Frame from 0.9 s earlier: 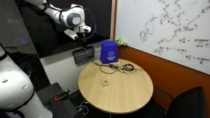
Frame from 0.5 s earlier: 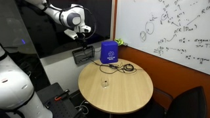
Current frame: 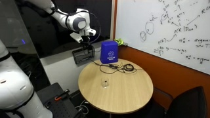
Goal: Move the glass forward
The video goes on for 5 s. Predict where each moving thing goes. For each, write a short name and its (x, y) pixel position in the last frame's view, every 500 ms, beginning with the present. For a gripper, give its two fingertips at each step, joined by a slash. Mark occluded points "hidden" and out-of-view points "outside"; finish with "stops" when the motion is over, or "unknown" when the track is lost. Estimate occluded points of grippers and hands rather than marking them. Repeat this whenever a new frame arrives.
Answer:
clear drinking glass: (105, 83) (105, 83) (105, 83) (105, 83) (105, 82) (105, 82) (104, 82) (100, 82) (97, 83) (95, 83) (95, 83)
gripper: (89, 53)/(84, 49) (101, 67)/(97, 63) (103, 75)/(100, 70) (103, 78)/(101, 73) (104, 78)/(103, 75) (104, 77)/(104, 77) (104, 77)/(104, 77) (100, 77)/(100, 77) (97, 78)/(97, 78) (94, 79)/(94, 79) (95, 77)/(94, 74)

